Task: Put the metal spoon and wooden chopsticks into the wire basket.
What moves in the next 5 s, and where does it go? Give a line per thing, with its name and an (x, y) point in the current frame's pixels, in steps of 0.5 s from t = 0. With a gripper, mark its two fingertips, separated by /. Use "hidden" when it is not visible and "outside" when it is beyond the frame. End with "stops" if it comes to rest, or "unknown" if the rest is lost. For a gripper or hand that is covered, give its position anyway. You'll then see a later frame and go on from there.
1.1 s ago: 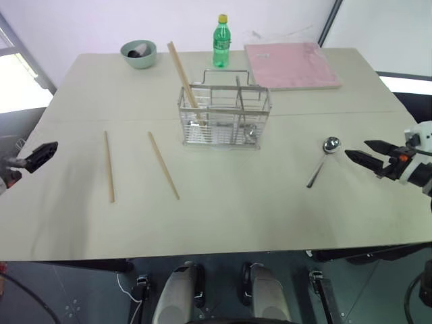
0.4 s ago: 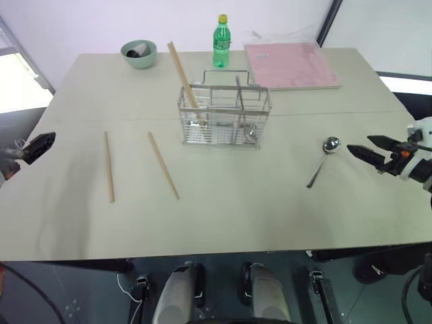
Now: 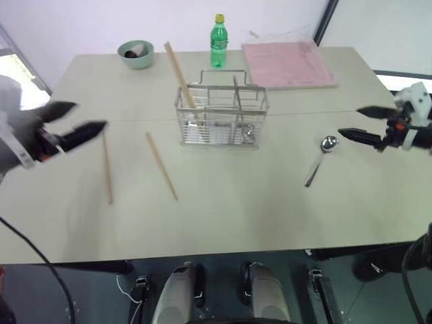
metal spoon: (322, 159) (322, 159) (322, 159) (297, 136) (265, 107) (243, 80) (252, 71) (244, 111) stops
wooden chopstick: (109, 167) (109, 167) (109, 167) (109, 167) (109, 167) (109, 167) (109, 167) (109, 167) (109, 167) (109, 167) (108, 146)
left gripper: (77, 104)/(107, 123) (206, 131)/(220, 163) (211, 124)/(227, 155) (205, 115)/(223, 147) (198, 105)/(217, 135) (192, 95)/(212, 124) (183, 78)/(205, 105) (141, 30)/(174, 41) (81, 111)/(106, 117) (96, 143)/(117, 145) (103, 123)/(110, 123)
right gripper: (356, 110)/(337, 131) (305, 135)/(317, 163) (300, 140)/(320, 163) (283, 128)/(294, 144) (259, 110)/(262, 120) (242, 91)/(239, 95) (254, 67)/(248, 71) (263, 51)/(250, 60) (257, 92)/(260, 113) (262, 103)/(263, 123) (267, 103)/(267, 123)

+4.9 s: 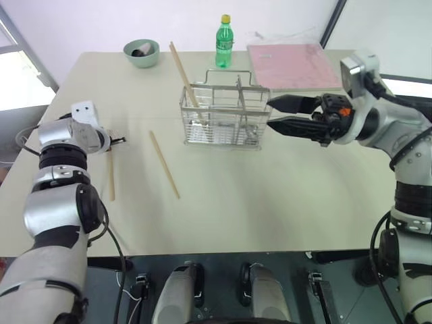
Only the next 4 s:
wooden chopstick: (109, 167) (106, 65) (175, 43) (199, 59) (209, 78) stops
wooden chopstick: (163, 165) (163, 165) (163, 165) (163, 165) (163, 165) (163, 165) (159, 159) (137, 129) (175, 46)
left gripper: (105, 144)/(113, 144) (93, 39)/(99, 40) (164, 11)/(169, 12) (157, 14)/(169, 14) (111, 28)/(136, 27) (146, 133)/(168, 133) (149, 135)/(159, 135) (126, 110)/(133, 110) (163, 21)/(169, 21)
right gripper: (267, 103)/(267, 123) (271, 104)/(268, 122) (282, 101)/(277, 117) (287, 97)/(281, 110) (284, 97)/(278, 109) (277, 97)/(271, 110) (278, 98)/(271, 111) (281, 98)/(275, 112) (284, 98)/(277, 113)

